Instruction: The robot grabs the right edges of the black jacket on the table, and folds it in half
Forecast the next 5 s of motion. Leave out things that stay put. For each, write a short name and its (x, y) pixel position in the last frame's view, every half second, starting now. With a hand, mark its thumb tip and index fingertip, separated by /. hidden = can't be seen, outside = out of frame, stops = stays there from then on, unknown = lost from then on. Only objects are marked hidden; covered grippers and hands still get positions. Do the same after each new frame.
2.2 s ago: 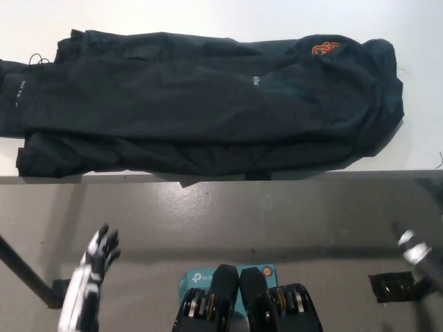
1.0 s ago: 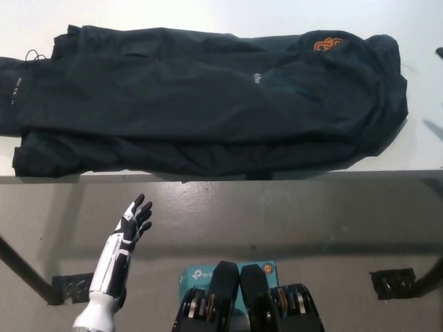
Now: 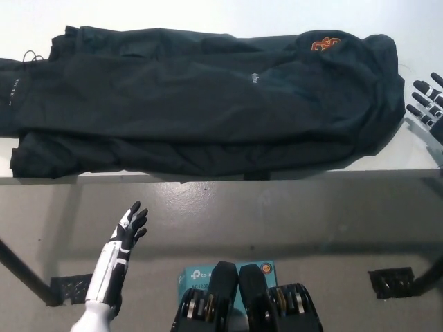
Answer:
black jacket: (202, 102) (202, 102) (202, 102) (202, 102) (202, 102) (202, 102) (198, 102) (191, 102) (192, 102) (208, 100) (241, 98)
left robot hand: (129, 230)/(138, 201) (129, 231)/(136, 199) (129, 231)/(136, 198) (129, 232)/(136, 198) (131, 233)/(137, 198) (132, 234)/(138, 199) (133, 233)/(139, 199) (133, 233)/(138, 199) (131, 231)/(136, 197) (128, 226)/(133, 191) (127, 225)/(132, 190)
right robot hand: (414, 83)/(432, 73) (405, 90)/(424, 79) (402, 94)/(430, 75) (399, 99)/(430, 80) (390, 105)/(417, 89) (386, 100)/(407, 89) (370, 90)/(389, 88) (352, 90)/(374, 92) (351, 93)/(373, 95) (378, 85)/(395, 87) (408, 69)/(425, 72)

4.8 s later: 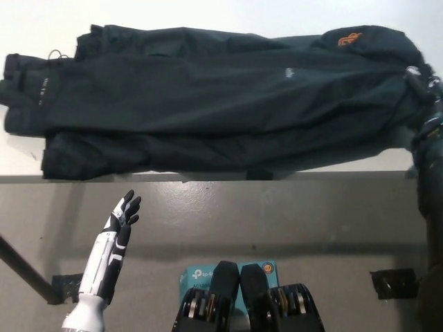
black jacket: (224, 100) (267, 95) (242, 87) (211, 91) (189, 97) (187, 102) (186, 104) stops
left robot hand: (127, 225)/(132, 190) (127, 225)/(133, 190) (124, 237)/(130, 200) (125, 234)/(131, 197) (130, 231)/(138, 193) (141, 227)/(146, 187) (163, 220)/(155, 178) (179, 211)/(164, 169) (171, 197)/(168, 159) (154, 194)/(161, 162) (128, 216)/(138, 186)
right robot hand: (408, 69)/(425, 72) outside outside outside outside (100, 73)/(93, 42) (69, 64)/(75, 18) outside outside outside (360, 250)/(395, 173)

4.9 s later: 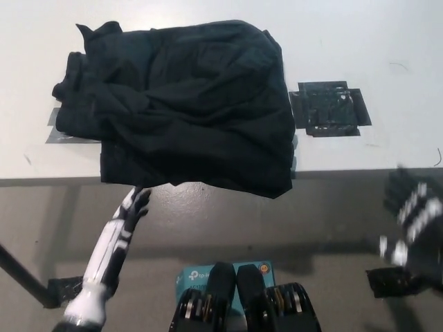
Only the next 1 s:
left robot hand: (132, 214)/(141, 184) (110, 226)/(126, 194) (101, 236)/(119, 206)
right robot hand: (365, 243)/(401, 166) (339, 277)/(371, 201) (325, 288)/(356, 211)

